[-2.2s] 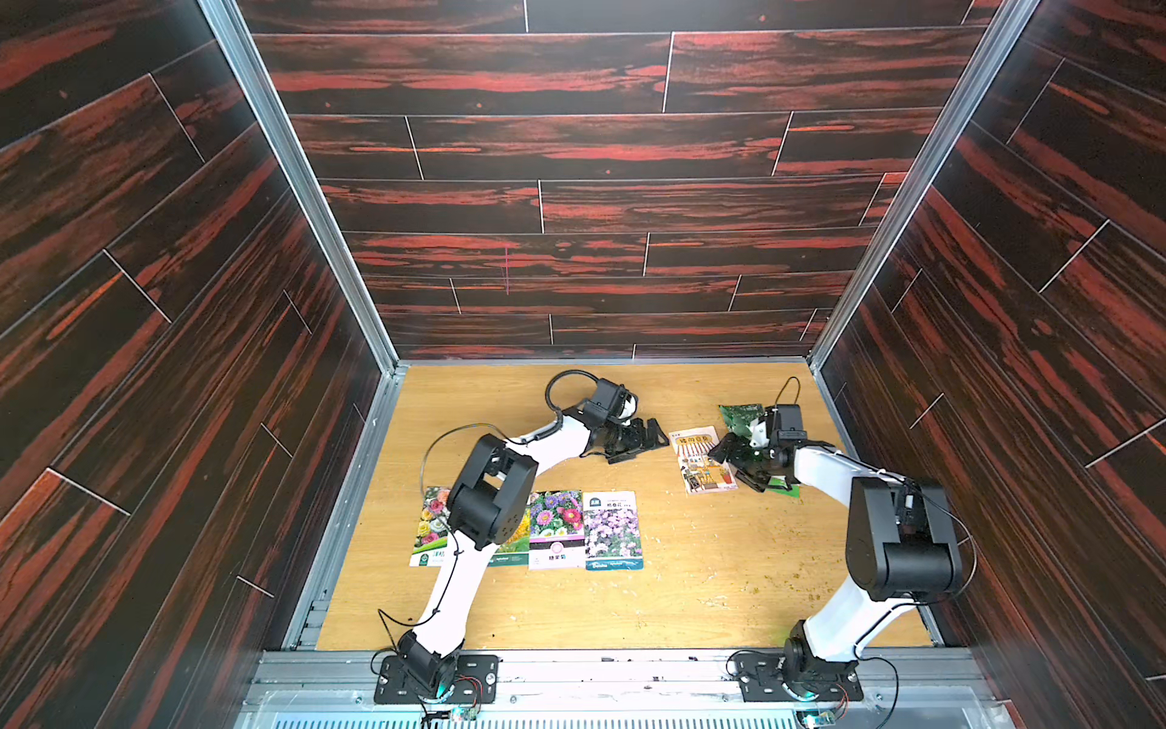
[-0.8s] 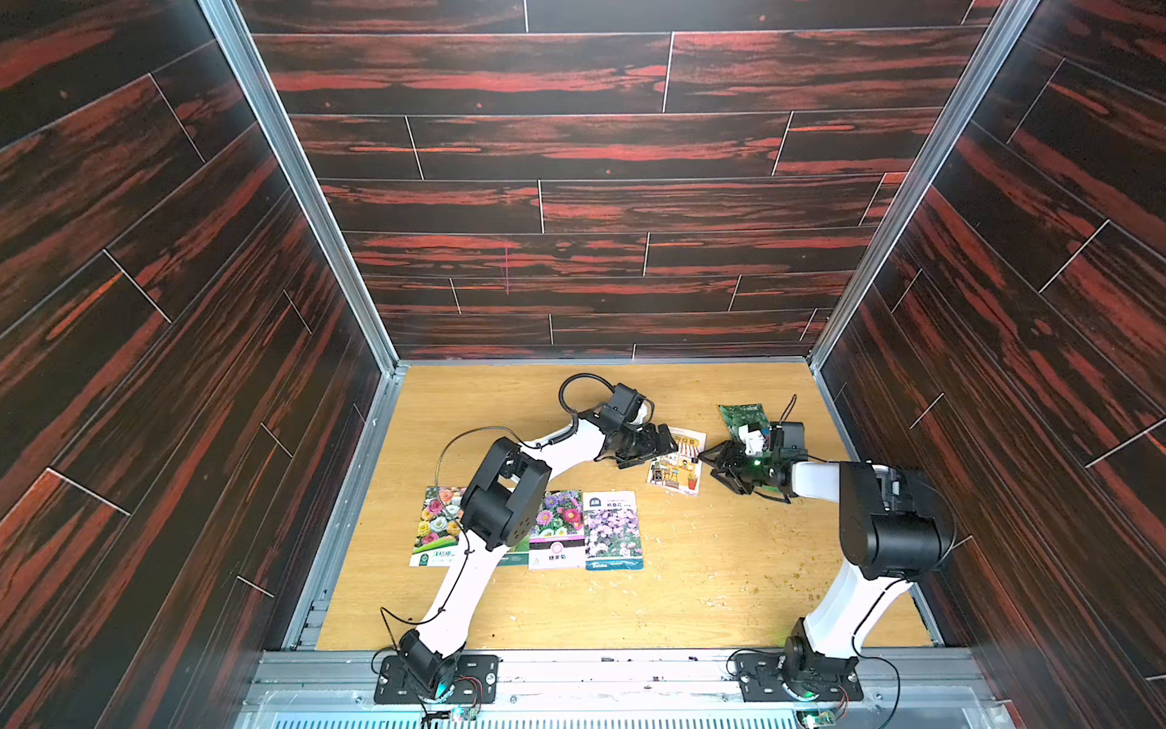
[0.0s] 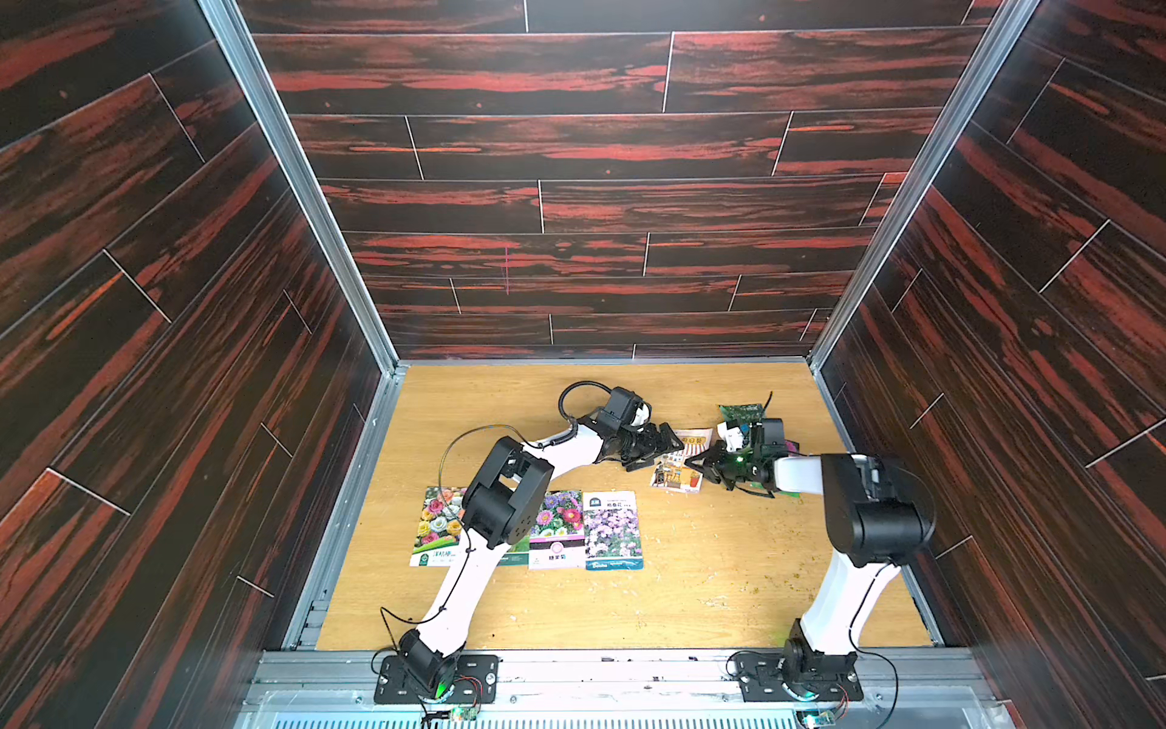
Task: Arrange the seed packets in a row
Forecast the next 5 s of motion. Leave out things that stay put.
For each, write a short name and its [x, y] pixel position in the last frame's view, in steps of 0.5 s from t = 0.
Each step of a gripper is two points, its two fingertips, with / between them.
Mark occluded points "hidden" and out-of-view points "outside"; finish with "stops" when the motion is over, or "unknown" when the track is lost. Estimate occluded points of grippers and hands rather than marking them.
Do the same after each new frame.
orange and white seed packet: [681, 461] [670, 490] [672, 527] stops
pink-flower seed packet with green base: [778, 467] [778, 467] [778, 467] [778, 467] [778, 467] [778, 467] [778, 467] [777, 466] [771, 462] [755, 460] [740, 457]
robot's left gripper: [655, 462]/[683, 448] [629, 466]/[658, 453] [621, 476]/[649, 467] [617, 491]/[644, 481] [618, 488]/[645, 478] [618, 488]/[645, 478] [618, 488]/[645, 478] [618, 490]/[645, 480] [647, 453]/[678, 448] [699, 461]/[731, 458] [720, 458]/[750, 452]
robot's right gripper: [686, 462]/[687, 463] [674, 492]/[675, 493] [676, 528]/[676, 529] [678, 525]/[679, 525] [677, 531]/[678, 531] [672, 528]/[673, 528] [668, 527]/[678, 533] [688, 516]/[716, 526] [743, 448]/[772, 474] [789, 440]/[813, 470] [755, 432]/[771, 460]

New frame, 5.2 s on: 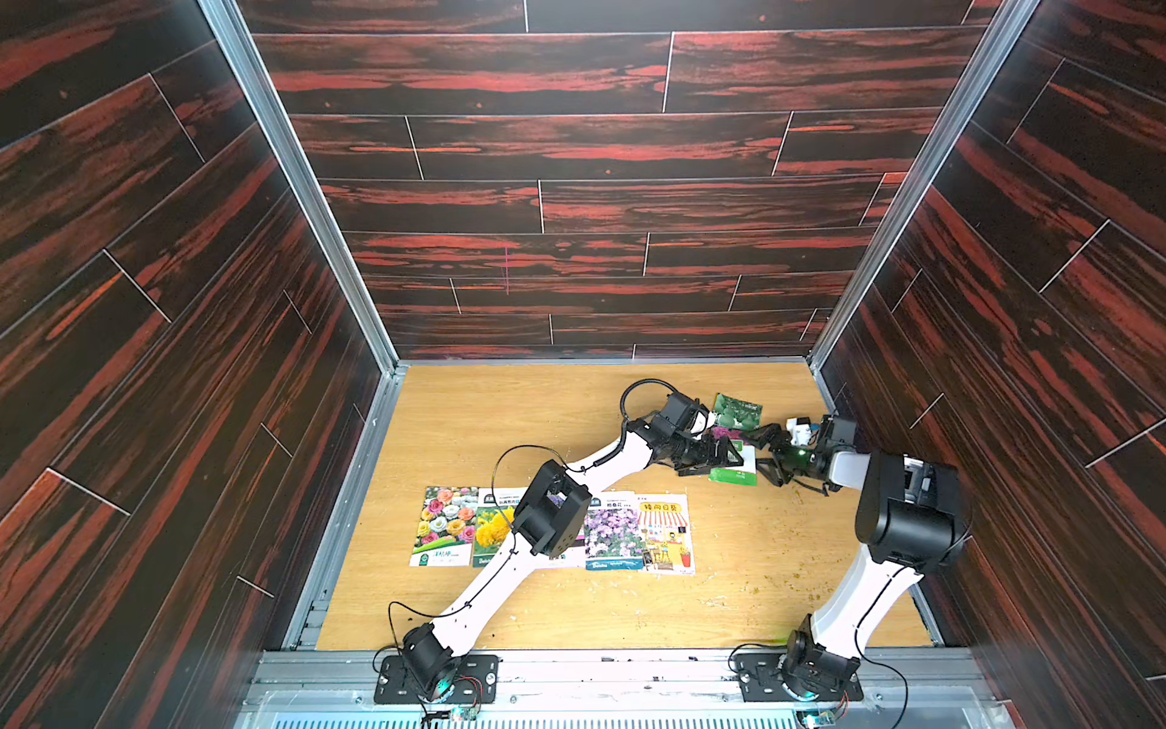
pink-flower seed packet with green base: [732, 456] [727, 460] [720, 466] [715, 469] [714, 468] [711, 473] [718, 510] [720, 524] stops
robot's left gripper: [712, 471]/[743, 464] [704, 466]/[738, 460] [676, 477]/[710, 471] [700, 470]/[714, 458] [703, 457]/[710, 450] [702, 457]/[702, 456] [706, 495]/[706, 494] [705, 514]/[706, 513] [698, 522]/[710, 516] [696, 525]/[718, 518] [689, 499]/[713, 494]
robot's right gripper: [741, 436]/[752, 462] [731, 458]/[734, 463] [729, 469]/[729, 470] [721, 478]/[722, 479] [722, 480]/[722, 481] [722, 469]/[734, 488] [756, 481]/[777, 506] [745, 497]/[765, 523] [741, 498]/[761, 524] [740, 501]/[760, 526] [724, 510]/[745, 534]

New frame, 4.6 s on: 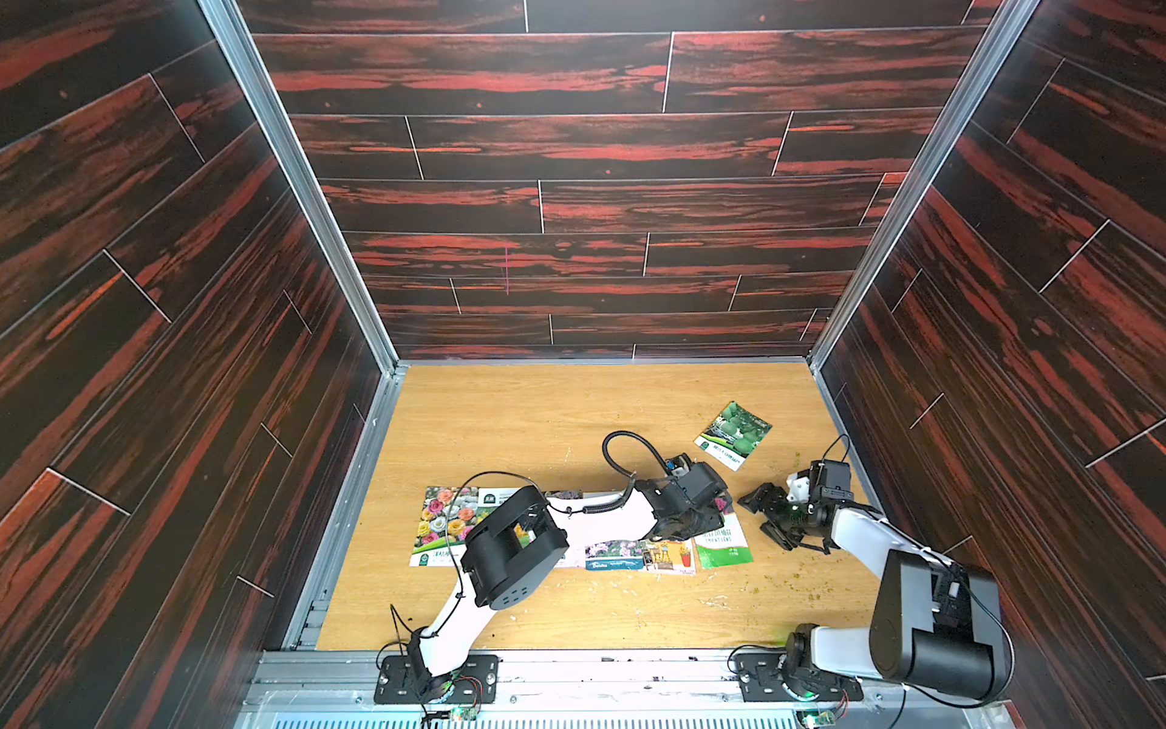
dark green leafy seed packet: [732, 434] [732, 434] [732, 434] [732, 434] [732, 434] [727, 432] [717, 430] [709, 432] [723, 425] stops
robot's left gripper: [697, 524]/[719, 516] [688, 496]/[712, 490] [680, 486]/[703, 481] [672, 462]/[705, 456] [681, 432]/[712, 433] [691, 436]/[716, 430] [713, 448]/[718, 445] [709, 456]/[710, 456] [719, 454]/[720, 454] [699, 445]/[723, 434] [695, 406]/[703, 394]
robot's right gripper: [739, 501]/[760, 526] [724, 512]/[745, 536] [723, 518]/[744, 543] [733, 499]/[756, 525] [737, 433]/[760, 462] [731, 417]/[748, 445] [726, 416]/[737, 438] [726, 433]/[739, 458] [728, 437]/[736, 460] [739, 443]/[739, 444] [740, 453]/[740, 454]

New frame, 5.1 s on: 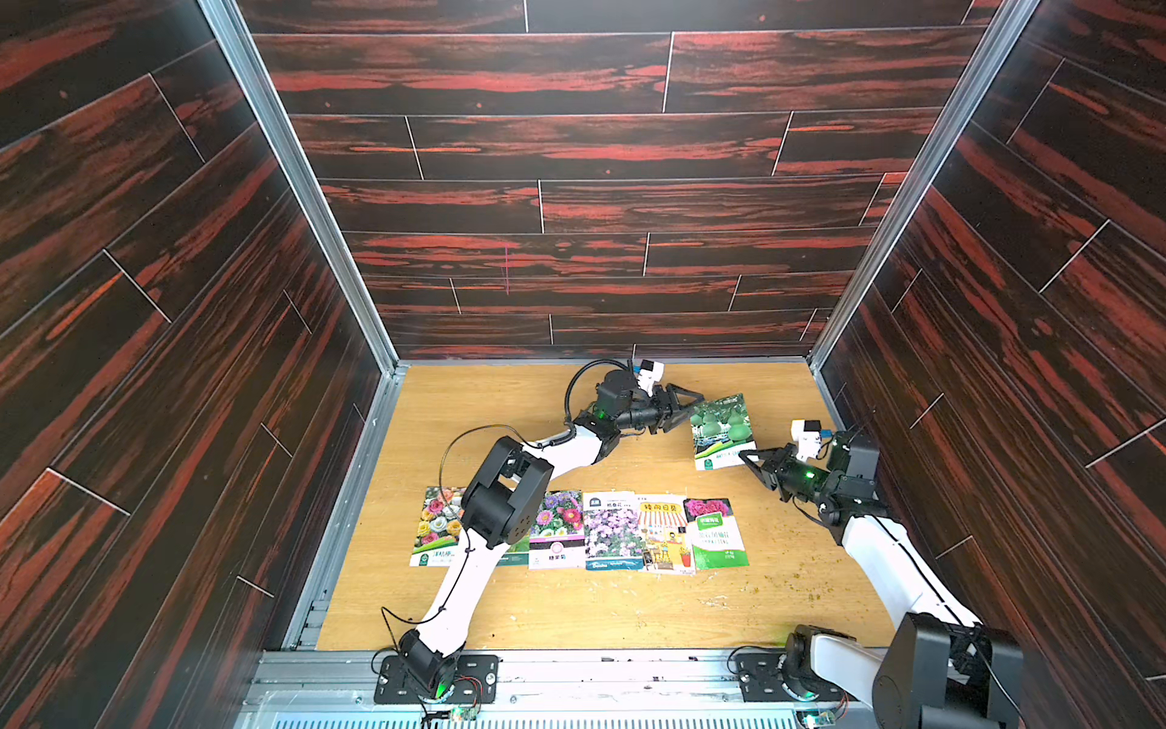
dark green leafy seed packet: [723, 432] [723, 432] [724, 437] [732, 485] [759, 512] [762, 521] [767, 532] stops
robot's left gripper: [695, 410]/[704, 398] [690, 425]/[702, 412] [700, 411]/[700, 411] [714, 466]/[715, 465] [736, 486]/[736, 485] [743, 496]/[744, 495] [739, 506]/[740, 506] [741, 503]/[744, 502] [745, 501]/[758, 496] [731, 515]/[747, 511] [719, 470]/[742, 470]
robot's right gripper: [740, 453]/[740, 454] [741, 454]/[742, 455] [741, 455]/[741, 456] [772, 444]/[796, 470] [796, 470]/[823, 502] [798, 484]/[823, 516] [798, 486]/[821, 519] [795, 486]/[817, 518] [792, 485]/[814, 517] stops

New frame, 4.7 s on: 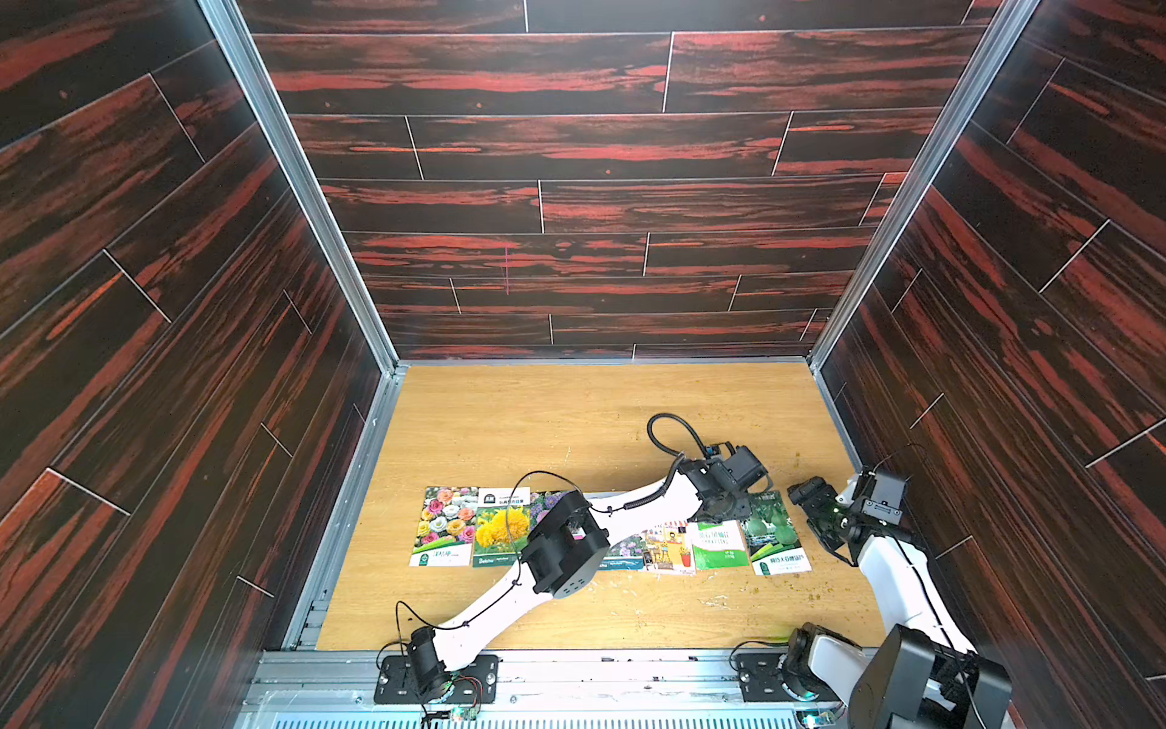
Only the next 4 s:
robot's left gripper: [723, 510]/[741, 508] [643, 416]/[681, 419] [436, 429]/[483, 419] [384, 460]/[429, 443] [393, 466]/[435, 448] [408, 474]/[451, 459] stops
robot's right gripper: [790, 488]/[811, 520] [770, 481]/[791, 510] [742, 443]/[779, 462] [761, 452]/[807, 467] [776, 456]/[824, 474] [771, 462]/[819, 476] [767, 457]/[812, 464] [750, 450]/[792, 451] [749, 450]/[791, 451]

